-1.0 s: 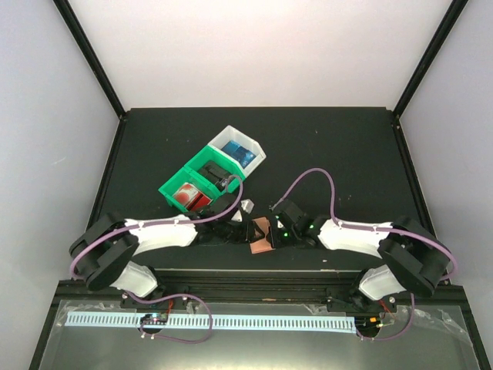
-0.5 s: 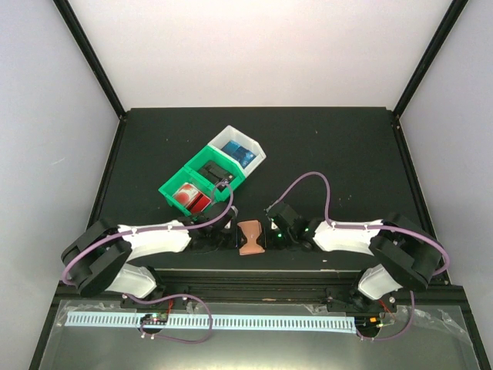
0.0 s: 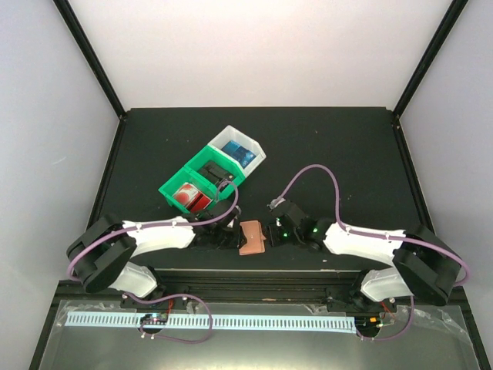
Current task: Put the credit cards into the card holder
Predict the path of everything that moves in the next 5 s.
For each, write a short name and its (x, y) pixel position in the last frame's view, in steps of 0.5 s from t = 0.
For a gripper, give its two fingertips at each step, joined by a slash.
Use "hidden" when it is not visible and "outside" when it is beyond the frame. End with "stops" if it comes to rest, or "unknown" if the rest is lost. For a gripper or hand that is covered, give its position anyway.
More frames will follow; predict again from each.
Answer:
robot's right gripper: (263, 232)/(272, 229) (262, 242)/(270, 237) (263, 232)/(270, 229) (277, 220)/(287, 220) (268, 222)/(277, 221) (267, 224)/(273, 223) (270, 223)/(272, 222) (265, 225)/(265, 225) (258, 231)/(258, 231) (255, 230)/(255, 230) (253, 230)/(253, 230)

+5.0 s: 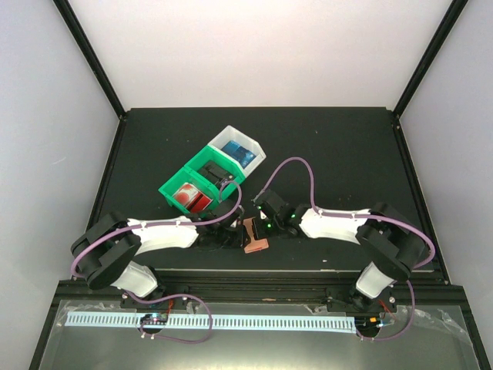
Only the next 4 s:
robot's left gripper: (241, 242)/(250, 241) (242, 242)/(249, 241) (242, 242)/(249, 242) (242, 242)/(249, 242) (242, 242)/(249, 242) (242, 242)/(249, 242) (242, 242)/(248, 242) (242, 242)/(249, 241) (229, 227)/(248, 228)
robot's right gripper: (253, 230)/(253, 230) (252, 229)/(252, 229) (251, 230)/(251, 230) (250, 231)/(250, 231) (252, 232)/(252, 232) (252, 233)/(252, 233) (251, 234)/(251, 234) (254, 241)/(254, 241) (275, 212)/(281, 211)

